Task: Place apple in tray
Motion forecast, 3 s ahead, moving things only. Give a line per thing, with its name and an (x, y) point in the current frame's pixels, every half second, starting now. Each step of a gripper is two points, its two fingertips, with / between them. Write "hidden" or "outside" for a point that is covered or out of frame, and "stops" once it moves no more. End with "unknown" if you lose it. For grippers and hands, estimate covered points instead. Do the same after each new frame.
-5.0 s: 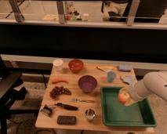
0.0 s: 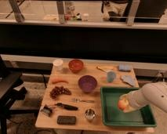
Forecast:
red-yellow apple: (123, 105) (123, 106) (123, 112) (123, 111) (123, 111) (122, 112) (122, 112)
robot's right gripper: (124, 107)/(121, 99) (126, 112)/(120, 93) (127, 113)/(119, 93) (126, 113)/(119, 92) (127, 111)/(120, 91) (130, 110)/(123, 89) (134, 108)/(128, 86)

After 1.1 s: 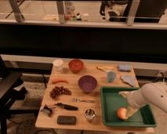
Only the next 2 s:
robot's right gripper: (127, 113)/(119, 93) (126, 113)/(119, 92) (127, 111)/(120, 90) (131, 110)/(124, 88) (135, 108)/(129, 86)

